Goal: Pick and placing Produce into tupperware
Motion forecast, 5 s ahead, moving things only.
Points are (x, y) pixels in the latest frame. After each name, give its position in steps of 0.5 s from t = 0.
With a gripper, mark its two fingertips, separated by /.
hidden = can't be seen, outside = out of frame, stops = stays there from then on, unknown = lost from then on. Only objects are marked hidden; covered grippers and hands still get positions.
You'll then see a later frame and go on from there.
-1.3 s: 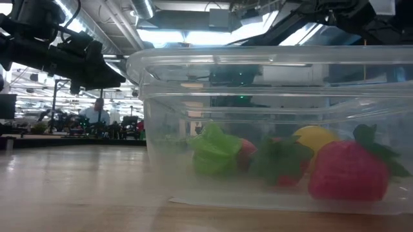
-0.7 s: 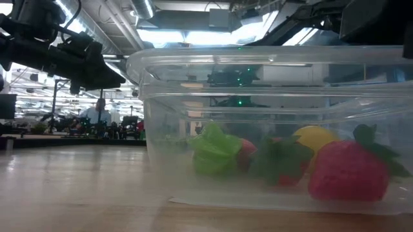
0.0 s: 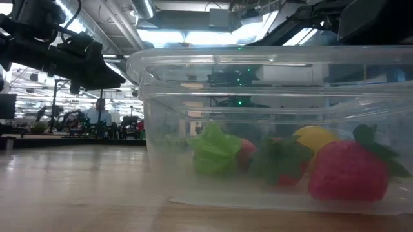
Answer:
red toy strawberry: hidden hidden hidden hidden hidden hidden (242, 23) (260, 52) (277, 82) (282, 96) (257, 146)
robot's right gripper: (233, 152)/(233, 150) (233, 151)/(233, 150) (233, 151)/(233, 150) (233, 151)/(233, 150) (238, 134)/(238, 134) (236, 67)/(235, 69) outside/(244, 5) (268, 8)/(258, 16) (291, 89)/(282, 95) (299, 109)/(290, 114) (302, 99)/(284, 111)

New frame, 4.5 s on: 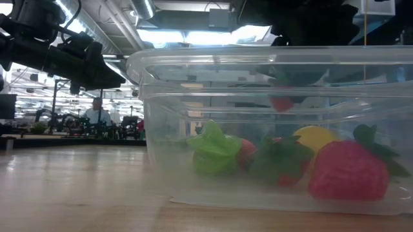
red toy strawberry: (282, 96) (257, 146) stops
robot's left gripper: (121, 85)/(125, 82) (121, 85)/(125, 82) (121, 84)/(125, 80) (127, 55)/(130, 50) (127, 61)/(129, 56) (119, 55)/(120, 50) (115, 56)/(116, 51) stops
robot's right gripper: (299, 109)/(290, 114) (302, 99)/(284, 111) outside (279, 2)/(278, 10) (310, 27)/(309, 34) (329, 34)/(327, 43) (332, 48)/(331, 55) (318, 67)/(318, 74) stops

